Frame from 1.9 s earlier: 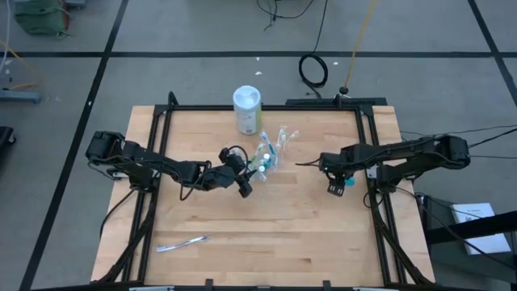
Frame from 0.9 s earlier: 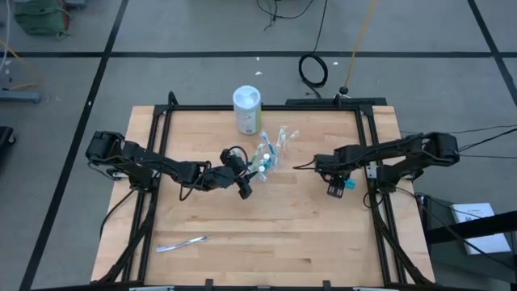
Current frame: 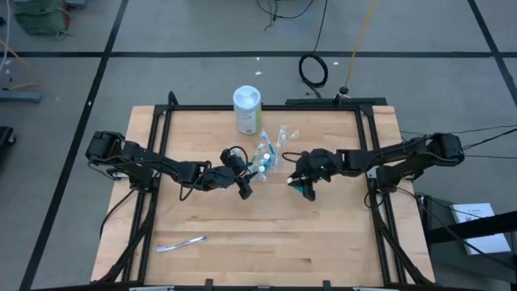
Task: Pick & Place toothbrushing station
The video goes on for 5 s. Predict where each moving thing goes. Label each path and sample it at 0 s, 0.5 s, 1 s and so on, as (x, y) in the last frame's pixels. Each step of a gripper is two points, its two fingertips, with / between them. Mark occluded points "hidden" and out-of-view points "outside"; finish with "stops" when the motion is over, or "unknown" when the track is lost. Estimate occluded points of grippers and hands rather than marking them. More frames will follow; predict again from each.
small teal mouthwash bottle: (296, 186) (275, 176) (268, 163) stops
robot's left gripper: (252, 163)/(257, 172) (253, 166)/(257, 175) (250, 160)/(254, 169) (249, 160)/(254, 169) (249, 161)/(253, 170) (249, 163)/(253, 172) (247, 167)/(251, 176) (248, 168)/(252, 176) (234, 168)/(238, 177) (204, 217)/(207, 226) (189, 235)/(191, 245)
robot's right gripper: (288, 183)/(288, 178) (271, 174)/(272, 169) (263, 159)/(265, 154) (263, 159)/(265, 154) (264, 159)/(267, 151) (267, 160)/(271, 150) (274, 166)/(277, 157) (277, 174)/(280, 164) (278, 174)/(280, 165) (278, 174)/(280, 165) (278, 181)/(280, 172)

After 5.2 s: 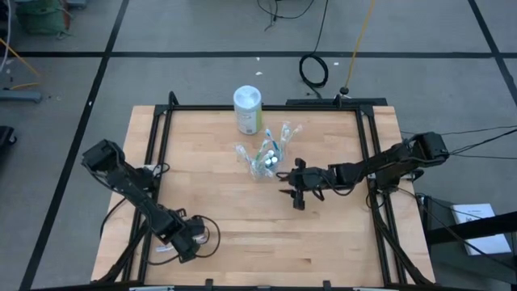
wrapped purple and white toothbrush: (182, 243) (219, 237) (247, 228) (264, 216) (276, 207) (279, 207) (282, 201) (288, 174) (283, 157) (279, 148) (279, 144)
robot's left gripper: (190, 234)/(192, 243) (210, 236)/(210, 237) (258, 233)/(257, 234) (275, 219)/(274, 219) (278, 216)/(277, 216) (280, 217)/(280, 217) (284, 214)/(279, 217) (262, 198)/(261, 209) (239, 167)/(241, 180) (233, 165)/(235, 178) (232, 165)/(235, 178)
robot's right gripper: (278, 189)/(279, 180) (278, 198)/(278, 190) (275, 203)/(276, 197) (273, 202)/(273, 196) (272, 200)/(272, 193) (271, 196)/(271, 195) (271, 197)/(271, 196) (281, 178)/(281, 177) (279, 144)/(280, 143) (275, 141)/(276, 140) (278, 145)/(279, 144)

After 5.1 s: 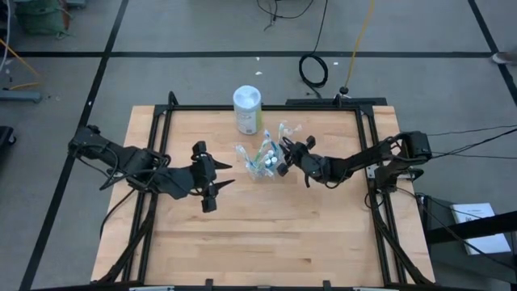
robot's left gripper: (232, 165)/(235, 178) (232, 165)/(235, 178) (229, 174)/(231, 187) (230, 178)/(231, 191) (225, 176)/(225, 189) (198, 156)/(196, 170) (175, 149)/(173, 161) (193, 164)/(193, 176) (205, 164)/(206, 175) (207, 160)/(209, 170) (208, 166)/(209, 177)
robot's right gripper: (279, 144)/(281, 142) (277, 151)/(282, 144) (292, 165)/(298, 155) (294, 174)/(297, 162) (301, 177)/(302, 164) (326, 177)/(324, 163) (335, 175)/(333, 162) (343, 173)/(341, 159) (343, 175)/(341, 161) (337, 177)/(335, 164) (330, 180)/(329, 168)

